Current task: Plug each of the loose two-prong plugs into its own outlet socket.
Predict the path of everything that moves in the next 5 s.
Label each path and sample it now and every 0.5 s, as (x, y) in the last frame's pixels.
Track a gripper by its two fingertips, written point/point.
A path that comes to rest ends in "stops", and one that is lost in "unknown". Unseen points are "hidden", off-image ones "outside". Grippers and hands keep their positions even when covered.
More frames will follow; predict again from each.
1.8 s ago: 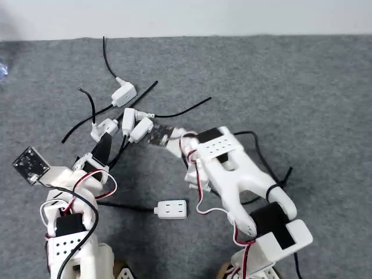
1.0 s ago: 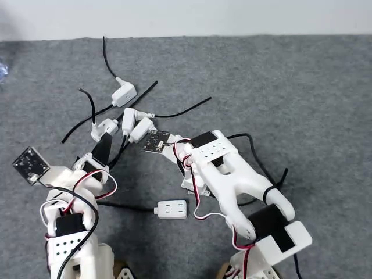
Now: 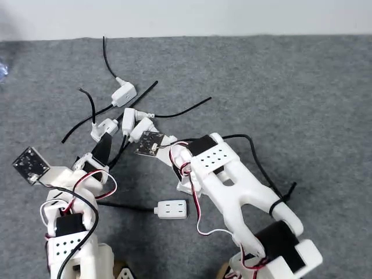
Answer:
white plug with black cord: (201, 191) (201, 191) (201, 191) (201, 189) (200, 187) (197, 175) (194, 160) hidden hidden hidden hidden
left gripper: (109, 133)/(78, 157) (109, 133)/(78, 157) (109, 133)/(78, 157) (109, 133)/(78, 157) (109, 133)/(78, 157) (130, 135)/(98, 154) (162, 138)/(128, 150) (179, 146)/(145, 148) (180, 146)/(146, 147) (179, 145)/(145, 148) (180, 147)/(145, 151)
right gripper: (192, 192)/(204, 181) (194, 196)/(205, 184) (194, 197)/(205, 185) (195, 194)/(205, 183) (195, 192)/(204, 182) (193, 180)/(202, 170) (190, 165)/(198, 155) (188, 164)/(197, 154) (188, 166)/(198, 156) (195, 164)/(204, 154) (203, 177)/(212, 167)

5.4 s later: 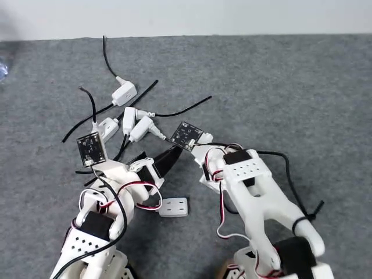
white plug with black cord: (210, 185) (204, 195) (192, 183) (191, 183) (188, 184) (182, 186) (179, 187) (179, 192) (177, 192) (170, 192) (189, 171)
left gripper: (180, 147)/(145, 152) (162, 138)/(126, 151) (156, 139)/(121, 154) (136, 151)/(99, 166) (127, 156)/(90, 170) stops
right gripper: (208, 189)/(217, 179) (201, 198)/(210, 188) (190, 187)/(199, 177) (188, 187)/(197, 177) (185, 188)/(194, 178) (180, 190)/(189, 180) (177, 191)/(186, 181) (177, 197)/(185, 187) (175, 196)/(184, 186) (168, 196)/(177, 186) (188, 176)/(196, 166)

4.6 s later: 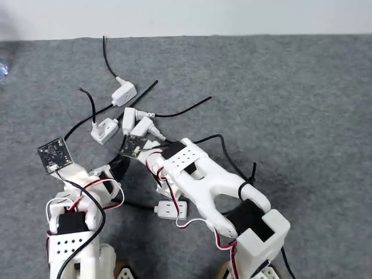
white plug with black cord: (169, 192) (194, 171) (214, 168) (216, 167) (218, 165) (219, 168) (218, 168) (217, 167) (214, 165) (211, 165) (210, 165)
right gripper: (166, 196)/(175, 187) (192, 176)/(200, 166) (212, 173)/(220, 162) (214, 171)/(221, 161) (216, 170)/(223, 160) (215, 170)/(224, 158) (214, 171)/(224, 158) (212, 170)/(223, 158) (210, 169)/(220, 158) (207, 169)/(216, 158) (207, 170)/(215, 159)

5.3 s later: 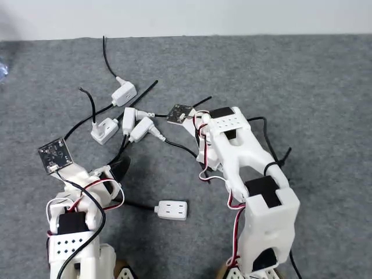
white plug with black cord: (210, 164) (196, 166) hidden hidden hidden hidden hidden hidden hidden hidden hidden
left gripper: (128, 157)/(91, 170) (158, 142)/(117, 150) (169, 148)/(128, 149) (178, 153)/(137, 148) (177, 152)/(136, 147) (170, 151)/(129, 150) (141, 153)/(96, 163) (111, 154)/(64, 176) (105, 153)/(57, 178) stops
right gripper: (208, 169)/(216, 159) (194, 170)/(202, 160) (190, 171)/(199, 161) (188, 172)/(197, 161) (189, 171)/(198, 161) (188, 173)/(198, 162) (183, 175)/(192, 165) (178, 178)/(187, 168) (183, 196)/(189, 185) (176, 210)/(184, 199) (177, 209)/(185, 199)

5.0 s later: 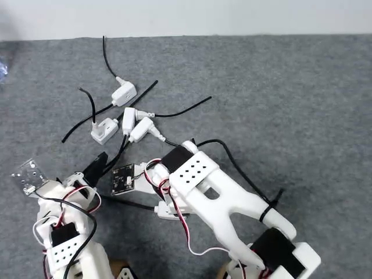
left gripper: (105, 153)/(57, 178) (105, 153)/(57, 178) (105, 153)/(57, 178) (105, 153)/(57, 178) (105, 153)/(57, 178) (105, 153)/(57, 178) (105, 153)/(57, 178) (113, 153)/(64, 176) (172, 160)/(128, 149) (183, 157)/(136, 145) (185, 156)/(138, 146)
right gripper: (177, 209)/(185, 199) (182, 208)/(189, 197) (181, 210)/(188, 200) (189, 205)/(197, 194) (212, 185)/(219, 175) (206, 193)/(213, 183) (206, 194)/(213, 183) (205, 193)/(212, 183) (193, 192)/(201, 181) (192, 175)/(199, 165) (193, 171)/(200, 161)

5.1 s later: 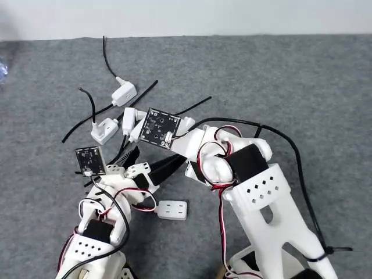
white outlet socket with black cord: (171, 210) (171, 210) (171, 210) (171, 210) (170, 211) (167, 216) (165, 219) (164, 219) (163, 220) (165, 220) (167, 220)
left gripper: (185, 156)/(138, 146) (185, 153)/(137, 148) (164, 148)/(116, 148) (128, 157)/(83, 168) (124, 160)/(78, 178) stops
right gripper: (193, 171)/(201, 160) (189, 166)/(198, 156) (191, 170)/(199, 159) (181, 190)/(189, 180) (173, 203)/(180, 193) (169, 215)/(176, 205) (165, 217)/(173, 207) (163, 219)/(172, 208) (162, 221)/(171, 210) (163, 221)/(173, 210) (165, 221)/(175, 210)

